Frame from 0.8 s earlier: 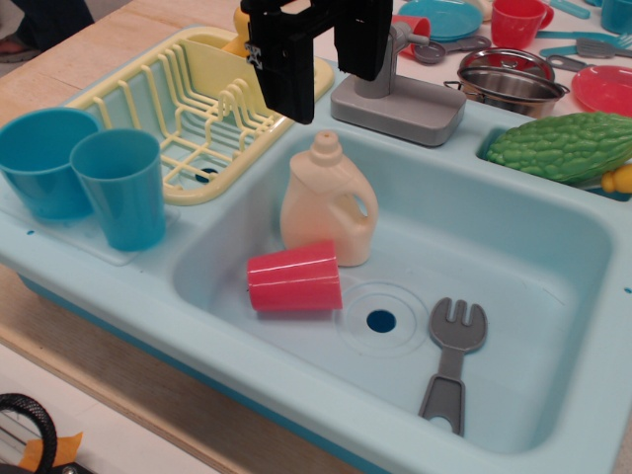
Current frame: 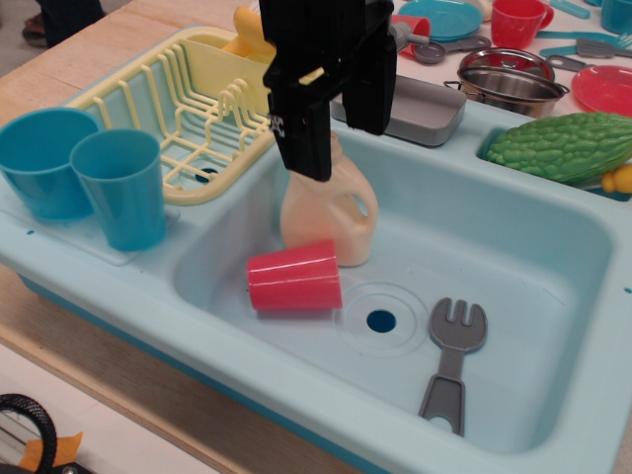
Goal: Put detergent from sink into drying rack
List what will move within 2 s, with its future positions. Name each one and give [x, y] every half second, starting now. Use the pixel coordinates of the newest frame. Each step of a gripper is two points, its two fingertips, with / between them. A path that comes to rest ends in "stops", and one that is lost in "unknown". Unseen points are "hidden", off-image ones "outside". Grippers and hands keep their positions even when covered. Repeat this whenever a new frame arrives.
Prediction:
cream detergent bottle: [327, 205] [325, 205] [316, 202] [317, 136] [258, 82]
red plastic cup: [296, 279] [296, 281] [296, 288] stops
black robot gripper: [313, 177]/[370, 130] [320, 217]/[372, 171] [317, 214]/[358, 181] [323, 147]/[361, 121] [259, 89]/[301, 65]

